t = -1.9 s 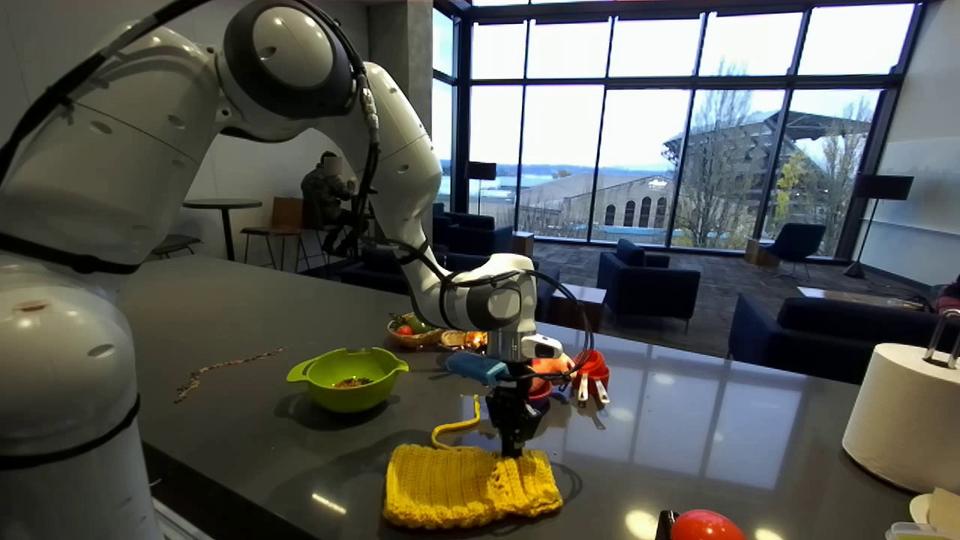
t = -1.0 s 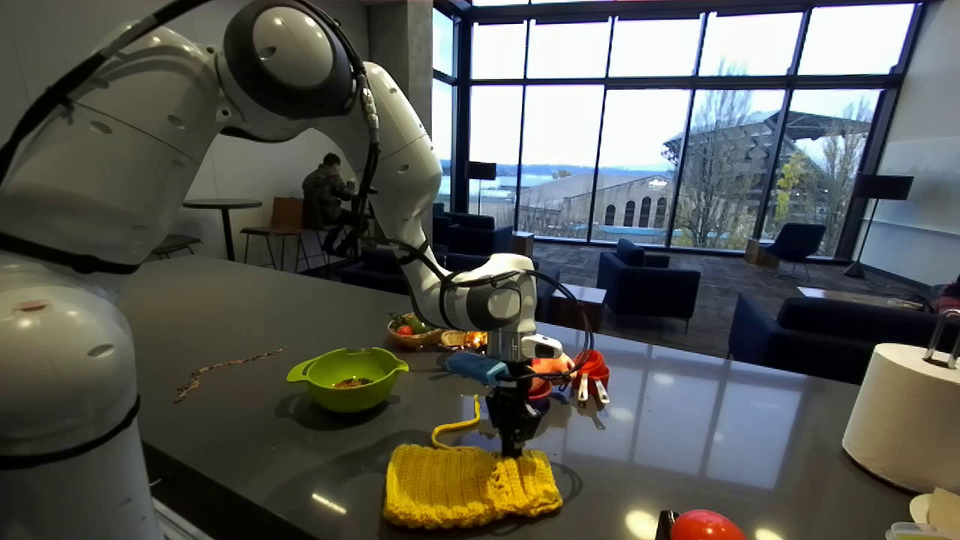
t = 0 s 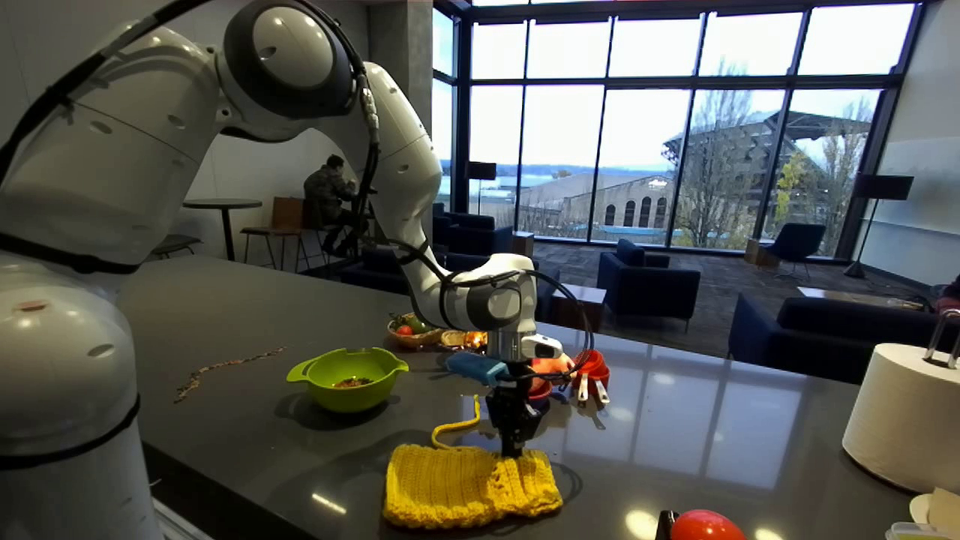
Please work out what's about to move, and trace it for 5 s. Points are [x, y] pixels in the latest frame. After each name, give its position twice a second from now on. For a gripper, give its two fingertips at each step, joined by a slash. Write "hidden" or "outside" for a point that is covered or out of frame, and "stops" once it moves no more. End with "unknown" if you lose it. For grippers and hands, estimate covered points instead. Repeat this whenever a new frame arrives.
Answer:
yellow knitted cloth: [471, 486] [471, 486] [471, 486] [472, 487] [472, 487] [474, 488] [477, 487] [490, 484] stops
gripper: [518, 459]/[510, 454] [518, 459]/[510, 454] [518, 459]/[510, 454] [514, 456]/[513, 456] [523, 463]/[523, 463] [534, 466]/[534, 466] [543, 469]/[543, 469] [554, 457]/[554, 457] [548, 443]/[547, 443] [546, 439]/[528, 438] [541, 426]/[500, 427]

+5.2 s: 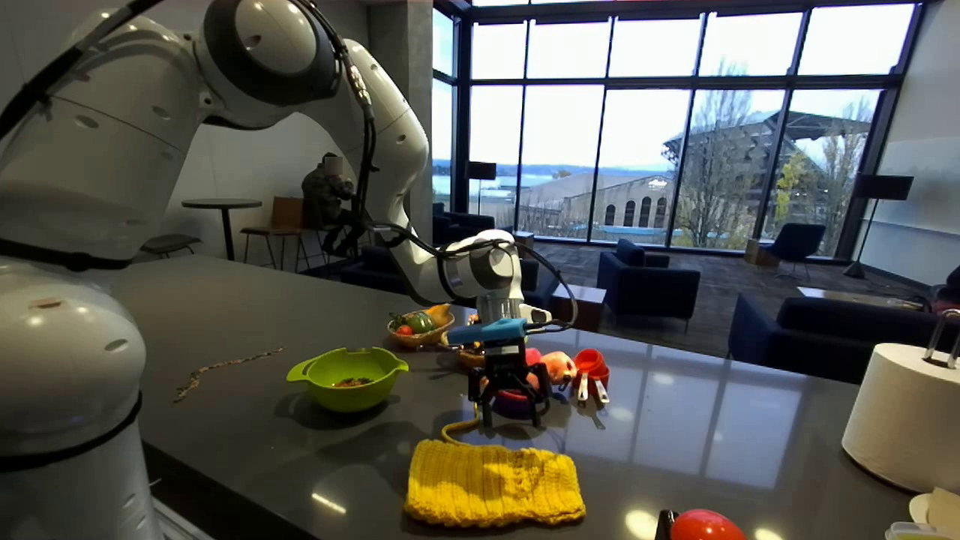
gripper: [537, 425]/[491, 426] [524, 428]/[477, 428] [515, 426]/[469, 427] [511, 437]/[464, 436] [521, 452]/[473, 450] stops

